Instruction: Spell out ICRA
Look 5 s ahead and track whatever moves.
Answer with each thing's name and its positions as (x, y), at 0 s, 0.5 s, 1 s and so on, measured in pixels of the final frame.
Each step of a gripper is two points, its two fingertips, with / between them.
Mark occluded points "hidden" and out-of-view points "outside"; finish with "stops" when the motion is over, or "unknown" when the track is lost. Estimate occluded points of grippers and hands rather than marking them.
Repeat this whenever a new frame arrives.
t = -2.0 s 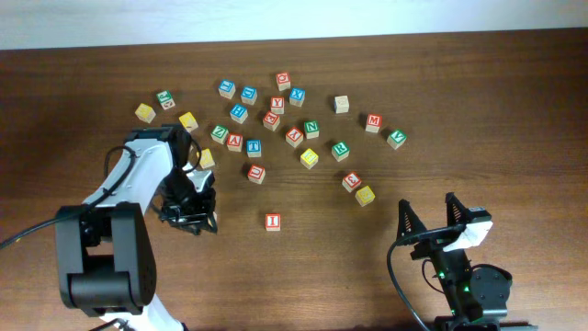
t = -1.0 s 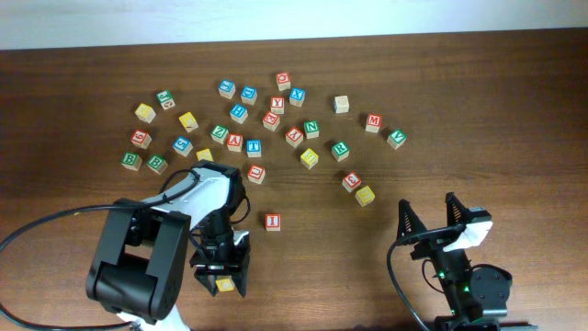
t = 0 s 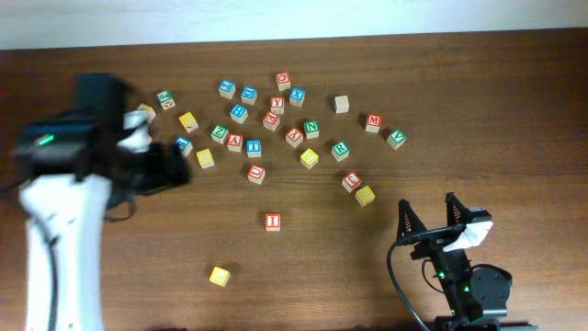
robot's left gripper: (133, 192)/(185, 174) (87, 212)/(131, 172) (71, 222)/(103, 171) (65, 225)/(98, 174) stops
robot's right gripper: (403, 201)/(441, 198) (397, 230)/(407, 199) (356, 172)/(357, 135) (228, 228)/(261, 196) (200, 285)/(227, 253) (209, 291)/(231, 264) (214, 288)/(231, 266) (215, 282)/(226, 269) (221, 267)/(234, 256) (220, 278)/(234, 266) (222, 272)/(230, 266)

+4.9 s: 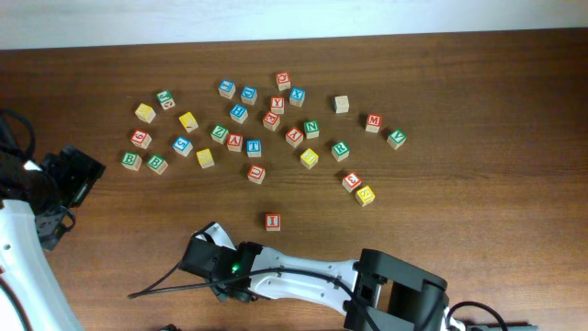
robot's right gripper: (221, 273)/(230, 266) (254, 220)/(262, 217) (293, 225)/(302, 223) (284, 225)/(293, 224) (277, 225)/(286, 224) (276, 226)/(292, 224) (277, 226)/(294, 223) (283, 201)/(306, 199) (295, 152)/(336, 151) (301, 177)/(343, 175) (319, 179)/(362, 176)

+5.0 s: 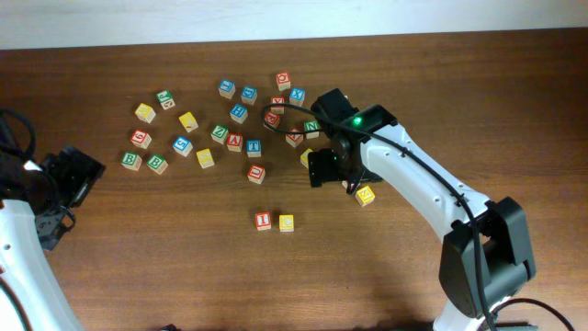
green R block: hidden (340, 151) hidden hidden (348, 146) (345, 171) (319, 204) (311, 217) stops
robot's right gripper: (319, 179)/(362, 176) (327, 137)/(363, 130) (334, 156)/(354, 151) (330, 150)/(344, 148) (338, 153)/(346, 152) (353, 157)/(361, 156) (312, 208)/(319, 206) (300, 220)/(314, 219) (298, 221)/(313, 221) (303, 207)/(321, 208) (300, 212)/(314, 213)

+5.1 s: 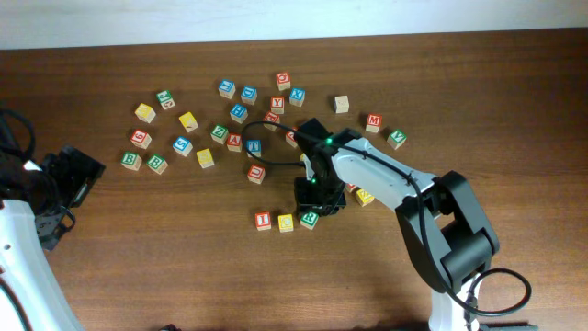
robot's left gripper: (65, 225)/(98, 174) (65, 225)/(98, 174) (65, 225)/(98, 174) (65, 225)/(98, 174) (65, 225)/(98, 174) (65, 225)/(98, 174) (65, 225)/(98, 174) (65, 225)/(98, 174) (108, 172)/(132, 128) (201, 138)/(244, 133) (219, 134)/(243, 135)
robot's right gripper: (298, 214)/(313, 215) (301, 218)/(319, 218) (299, 219)/(314, 218) (298, 203)/(315, 202) (295, 149)/(340, 149) (286, 134)/(329, 131) (269, 145)/(312, 140) (407, 120)/(447, 139) (414, 120)/(454, 139) stops

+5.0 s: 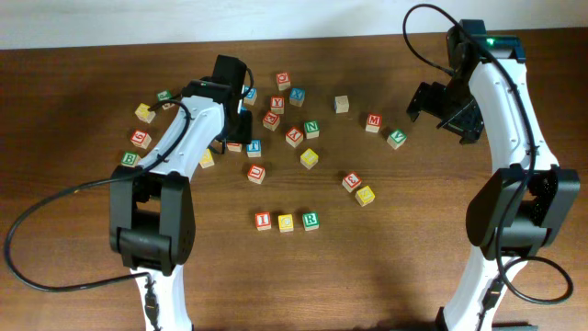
red A block: (235, 143) (235, 143) (235, 143) (235, 143) (235, 143) hidden hidden (245, 139) (301, 167) (318, 190) (331, 211)
robot's left gripper: (219, 134)/(243, 135) (222, 139)/(242, 139) (222, 144)/(241, 145) (225, 141)/(242, 142) (227, 142)/(243, 143) (229, 143)/(242, 144) (229, 144)/(239, 145) (232, 128)/(241, 128) (315, 174)/(323, 175) (328, 218)/(336, 219) (324, 213)/(336, 213)

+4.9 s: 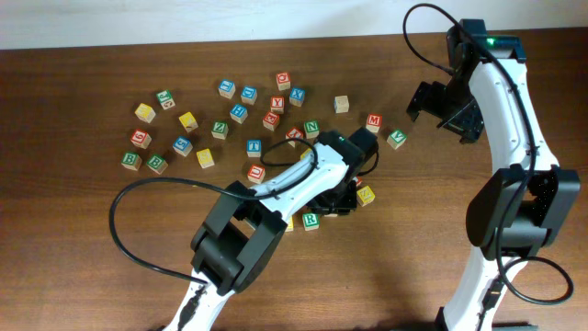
robot's left gripper: (324, 212)/(338, 212) (327, 223)/(336, 223) (326, 222)/(341, 222) (324, 212)/(344, 212) (310, 164)/(327, 163) (215, 108)/(266, 104) (162, 173)/(214, 162) (197, 221)/(237, 210) (218, 219)/(232, 216) (209, 226)/(236, 219) (223, 218)/(231, 216)
robot's right gripper: (414, 119)/(454, 139) (414, 119)/(454, 139) (414, 119)/(454, 139) (414, 119)/(454, 139) (414, 119)/(454, 139) (414, 119)/(454, 138) (414, 119)/(454, 138) (414, 119)/(454, 138) (414, 119)/(454, 138) (395, 133)/(428, 148) (418, 165)/(448, 168)

